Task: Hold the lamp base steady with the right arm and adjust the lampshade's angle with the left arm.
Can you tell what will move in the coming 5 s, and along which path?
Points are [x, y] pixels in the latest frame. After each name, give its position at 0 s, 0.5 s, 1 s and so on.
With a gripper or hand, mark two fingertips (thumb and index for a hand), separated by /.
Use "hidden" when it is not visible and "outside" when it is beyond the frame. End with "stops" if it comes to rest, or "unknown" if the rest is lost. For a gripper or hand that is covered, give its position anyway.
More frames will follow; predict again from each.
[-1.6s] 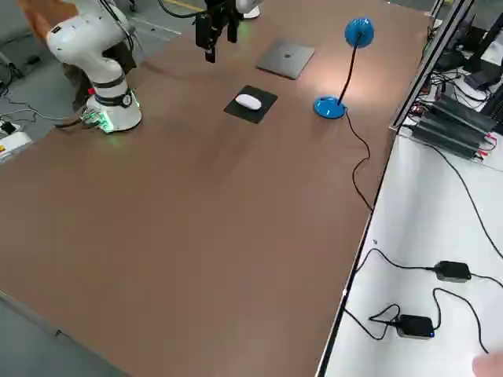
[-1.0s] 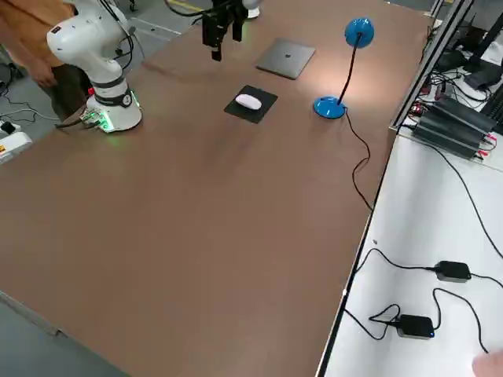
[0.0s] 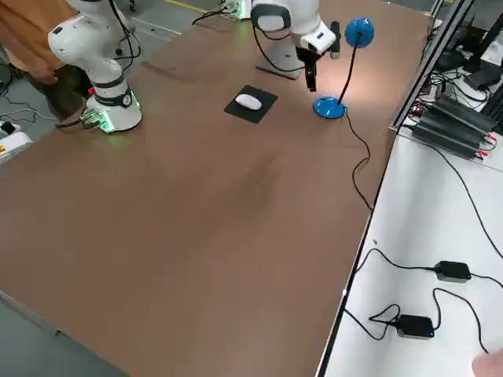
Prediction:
hand on the left: [57, 79]/[52, 84] [59, 81]/[54, 85] [61, 82]/[55, 86] [62, 81]/[57, 86] [63, 81]/[58, 86] [64, 80]/[60, 85] [68, 78]/[64, 82] [64, 81]/[59, 86] [61, 84]/[55, 89] outside outside
robot's left gripper: outside outside outside outside outside [354, 0]/[375, 6] [350, 5]/[372, 11] [355, 14]/[377, 18] [355, 20]/[377, 24] [356, 22]/[376, 25] [358, 27]/[378, 30]
robot's right gripper: [312, 89]/[312, 70] [333, 100]/[328, 83] [336, 98]/[331, 83] [342, 103]/[338, 90] [342, 104]/[339, 96] [341, 104]/[339, 100] stops

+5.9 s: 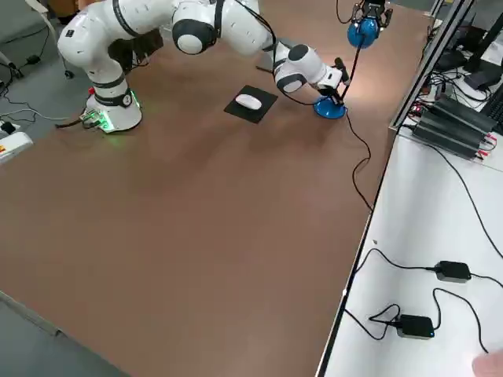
robot's left gripper: [357, 33]/[376, 35] [355, 34]/[373, 37] [358, 34]/[372, 37] [358, 36]/[369, 39] [358, 37]/[367, 39] [356, 37]/[365, 40] [355, 35]/[364, 39] stops

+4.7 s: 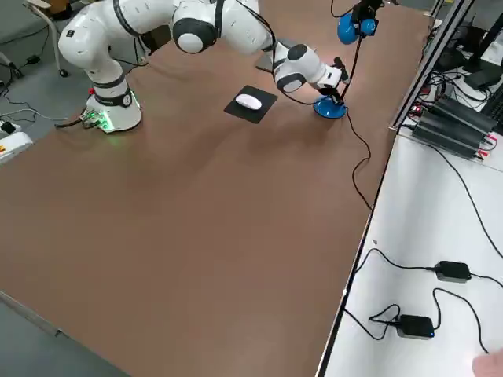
robot's left gripper: [357, 35]/[361, 39] [357, 35]/[361, 39] [357, 35]/[361, 39] [356, 27]/[363, 36] [356, 13]/[365, 24] outside outside outside outside outside outside
robot's right gripper: [342, 103]/[341, 101] [342, 103]/[341, 101] [342, 103]/[341, 101] [342, 104]/[341, 102] [342, 104]/[341, 101] [343, 107]/[341, 101] [344, 110]/[340, 99] [344, 109]/[338, 95] [330, 102]/[324, 88] [300, 88]/[298, 74] [245, 55]/[256, 37]

